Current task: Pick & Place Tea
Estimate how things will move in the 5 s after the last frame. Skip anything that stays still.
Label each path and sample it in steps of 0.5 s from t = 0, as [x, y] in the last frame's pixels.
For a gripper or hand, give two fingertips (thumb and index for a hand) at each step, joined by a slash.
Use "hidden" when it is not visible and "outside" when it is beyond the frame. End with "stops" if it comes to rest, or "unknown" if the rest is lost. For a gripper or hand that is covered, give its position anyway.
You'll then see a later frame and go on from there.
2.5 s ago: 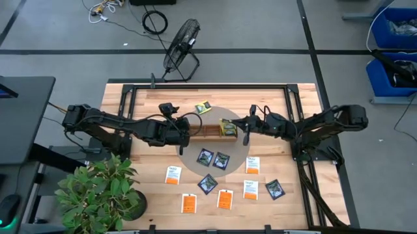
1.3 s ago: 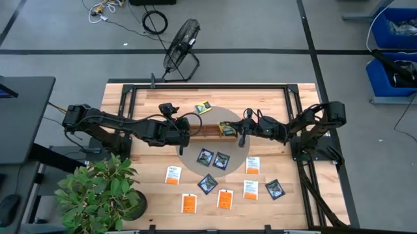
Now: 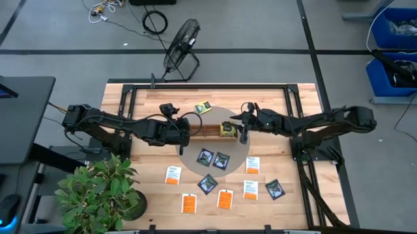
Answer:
robot's left gripper: [180, 109]/[184, 121] [181, 112]/[186, 124] [181, 112]/[186, 124] [181, 111]/[186, 124] [177, 113]/[182, 125] [175, 114]/[180, 126] [176, 117]/[181, 129] [176, 116]/[181, 128] [186, 110]/[189, 123] [194, 99]/[198, 110] [201, 93]/[205, 102]
robot's right gripper: [228, 123]/[230, 118] [229, 125]/[230, 119] [233, 127]/[234, 121] [221, 110]/[222, 104] [212, 100]/[213, 93] [205, 102]/[209, 93] [206, 104]/[211, 96] [211, 103]/[215, 96] [227, 107]/[230, 100] [238, 127]/[240, 119] [237, 140]/[238, 132]

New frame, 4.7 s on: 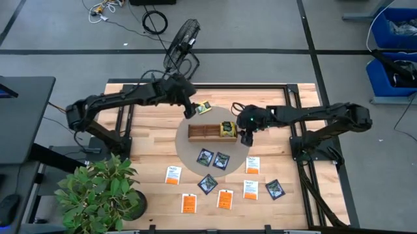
human hand: outside outside [189, 229]/[182, 222] outside outside outside outside [179, 229]/[170, 220] [181, 229]/[173, 219] [186, 228]/[178, 216] [191, 227]/[185, 213]
robot's left gripper: [196, 95]/[200, 106] [202, 95]/[205, 104] [203, 91]/[207, 100] [201, 89]/[209, 97] [195, 93]/[206, 98] [198, 101]/[210, 104] [197, 104]/[209, 106] [187, 97]/[198, 104] [187, 99]/[194, 109] [191, 97]/[196, 109] [199, 88]/[204, 100]
robot's right gripper: [236, 133]/[238, 125] [241, 146]/[241, 138] [242, 154]/[243, 145] stops

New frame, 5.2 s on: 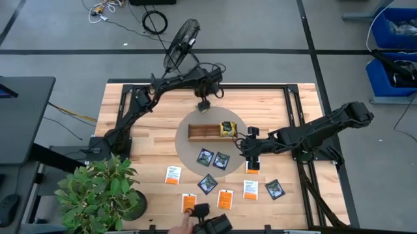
yellow tea bag: [203, 107] [202, 106] [199, 106] [196, 107] [193, 107] [189, 104] [187, 103] stops
human hand: [194, 226]/[188, 211] [194, 225]/[190, 211] [188, 223]/[183, 209] [185, 221]/[180, 207] [180, 221]/[173, 209] [174, 222]/[164, 210] [171, 223]/[161, 211] [171, 223]/[162, 213] [170, 224]/[163, 214] outside outside
robot's left gripper: [201, 93]/[204, 106] [204, 97]/[202, 109] [195, 97]/[196, 109] [194, 92]/[196, 105] [188, 96]/[190, 108] [180, 93]/[185, 105] [177, 93]/[183, 104] [183, 89]/[190, 99] [184, 92]/[193, 100] [183, 94]/[192, 102] [183, 98]/[191, 105]

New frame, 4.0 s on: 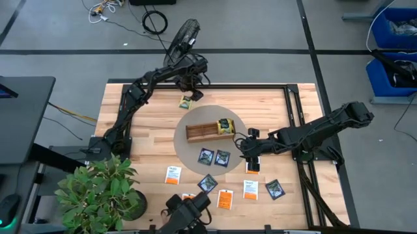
human hand: [170, 224]/[163, 214] outside outside outside outside [167, 226]/[162, 218] [164, 224]/[156, 216] [164, 224]/[157, 218] [163, 225]/[157, 219] [165, 227]/[159, 220] [175, 231]/[168, 225]
robot's left gripper: [184, 92]/[193, 100] [183, 94]/[192, 102] [183, 98]/[191, 105] [185, 100]/[188, 103] [185, 101]/[187, 103] [183, 97]/[187, 101] [175, 101]/[181, 109] [177, 103]/[181, 108] [182, 104]/[182, 104] [182, 96]/[183, 96] [189, 93]/[189, 93]
robot's right gripper: [240, 157]/[240, 148] [240, 157]/[240, 148] [240, 157]/[240, 148] [240, 157]/[240, 148] [240, 157]/[240, 148] [240, 157]/[240, 148] [240, 157]/[240, 148] [239, 157]/[239, 148] [239, 157]/[239, 148] [239, 155]/[239, 146] [232, 131]/[236, 122]

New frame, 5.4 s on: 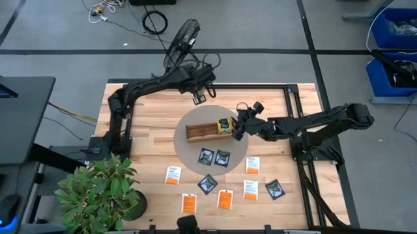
yellow tea bag: hidden hidden hidden hidden hidden hidden hidden [223, 103] [225, 120] [226, 124] [227, 125]
robot's left gripper: [197, 85]/[197, 85] [206, 86]/[206, 86] [212, 91]/[212, 91] [213, 92]/[213, 92] [212, 93]/[212, 93] [211, 91]/[211, 92] [210, 92]/[210, 92] [206, 91]/[208, 98] [205, 93]/[207, 100] [212, 96]/[214, 102] [213, 97]/[215, 104]
robot's right gripper: [232, 117]/[237, 110] [225, 108]/[230, 101] [219, 102]/[223, 95] [219, 97]/[224, 90] [212, 98]/[217, 91] [214, 96]/[217, 92] [215, 94]/[215, 93] [219, 97]/[219, 97] [227, 117]/[227, 117] [230, 122]/[230, 122] [228, 121]/[228, 121]

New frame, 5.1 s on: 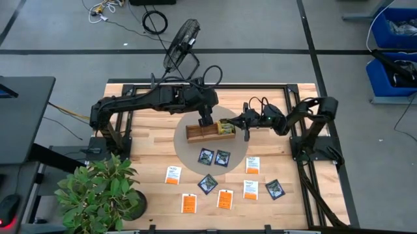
robot's left gripper: [213, 97]/[215, 104] [213, 97]/[215, 104] [213, 97]/[214, 104] [213, 97]/[214, 104] [212, 98]/[214, 105] [208, 100]/[210, 106] [202, 120]/[203, 127] [203, 143]/[202, 149] [192, 149]/[192, 153] [189, 155]/[188, 158] [190, 155]/[190, 158]
robot's right gripper: [227, 122]/[227, 122] [224, 122]/[224, 122] [224, 124]/[224, 124] [224, 125]/[224, 123] [224, 126]/[225, 120] [227, 119]/[228, 114] [235, 127]/[236, 121] [237, 139]/[237, 133] [242, 152]/[242, 146] [253, 152]/[254, 145] [258, 157]/[259, 149]

